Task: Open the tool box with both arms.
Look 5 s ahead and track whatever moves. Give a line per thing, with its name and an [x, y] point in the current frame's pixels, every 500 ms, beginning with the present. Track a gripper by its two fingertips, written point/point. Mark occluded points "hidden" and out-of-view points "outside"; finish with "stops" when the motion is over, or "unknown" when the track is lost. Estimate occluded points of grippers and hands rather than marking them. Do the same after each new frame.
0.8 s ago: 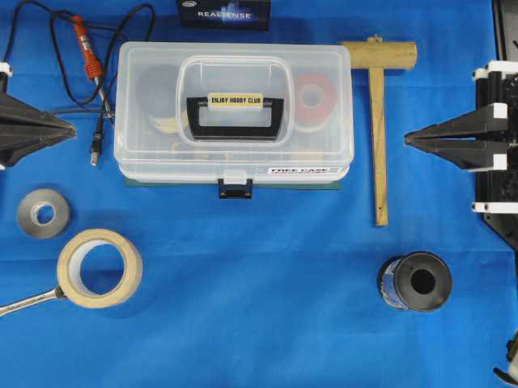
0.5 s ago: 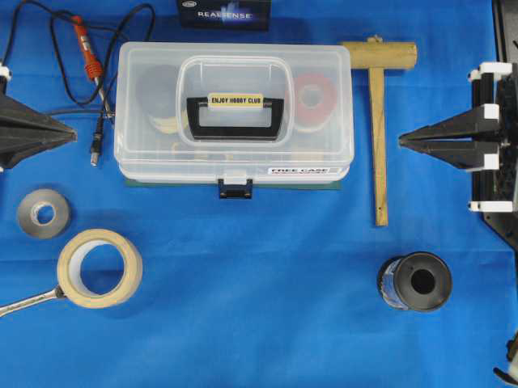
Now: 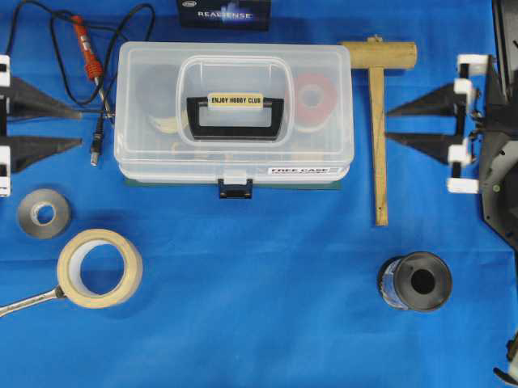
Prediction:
clear plastic tool box: [234, 114] [234, 114] [234, 114] [234, 113] [233, 108] [232, 103] [232, 99] [233, 93] stops
robot's left gripper: [80, 114]/[81, 143] [88, 101]/[96, 154] [105, 94]/[115, 147] [107, 93]/[117, 146] [99, 76]/[110, 132] [87, 45]/[103, 101] [80, 21]/[101, 75] outside/[93, 35] outside/[111, 8] outside outside
robot's right gripper: [388, 140]/[391, 109] [370, 148]/[381, 96] [351, 147]/[363, 96] [349, 146]/[361, 95] [353, 133]/[364, 78] [356, 104]/[373, 48] [358, 77]/[380, 23] [363, 40]/outside [363, 18]/outside outside outside

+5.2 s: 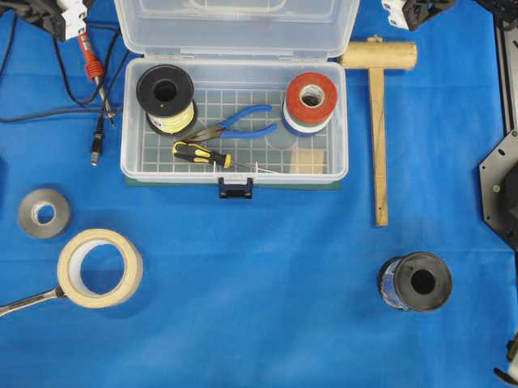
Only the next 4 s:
robot's left gripper: outside outside outside/[85, 20] [81, 64]/[93, 124] [92, 108]/[92, 169] [71, 124]/[69, 182] [62, 123]/[60, 181] stops
robot's right gripper: outside outside [386, 15]/outside [354, 131]/[366, 76] [352, 176]/[355, 119] [392, 185]/[395, 130] [401, 188]/[404, 136] stops

